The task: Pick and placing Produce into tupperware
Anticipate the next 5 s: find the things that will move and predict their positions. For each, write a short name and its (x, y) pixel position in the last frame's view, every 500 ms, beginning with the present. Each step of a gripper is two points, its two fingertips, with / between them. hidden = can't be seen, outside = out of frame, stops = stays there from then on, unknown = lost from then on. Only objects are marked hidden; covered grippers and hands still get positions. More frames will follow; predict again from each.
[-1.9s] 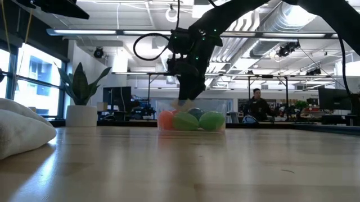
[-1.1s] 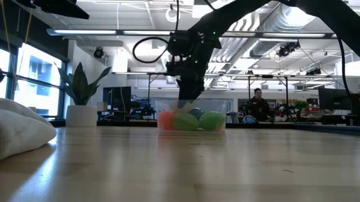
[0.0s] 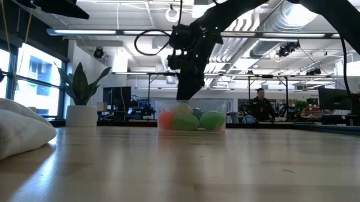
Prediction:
robot's left gripper: (86, 23)/(86, 23) (86, 23)/(86, 23) (86, 23)/(86, 23) (86, 23)/(86, 23) (86, 23)/(86, 23) (86, 23)/(86, 23) (86, 23)/(86, 23) (86, 23)/(86, 23) (86, 23)/(86, 23) outside outside
robot's right gripper: (178, 102)/(183, 105) (200, 46)/(203, 53) (246, 1)/(246, 6) outside outside/(277, 2) (291, 6)/(291, 8) (278, 22)/(278, 25) (275, 39)/(275, 41) (276, 62)/(275, 64) stops

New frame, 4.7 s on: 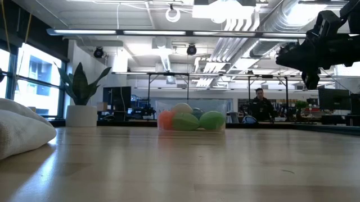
robot's left gripper: outside outside outside outside (90, 20)/(90, 20) (93, 56)/(93, 56) stops

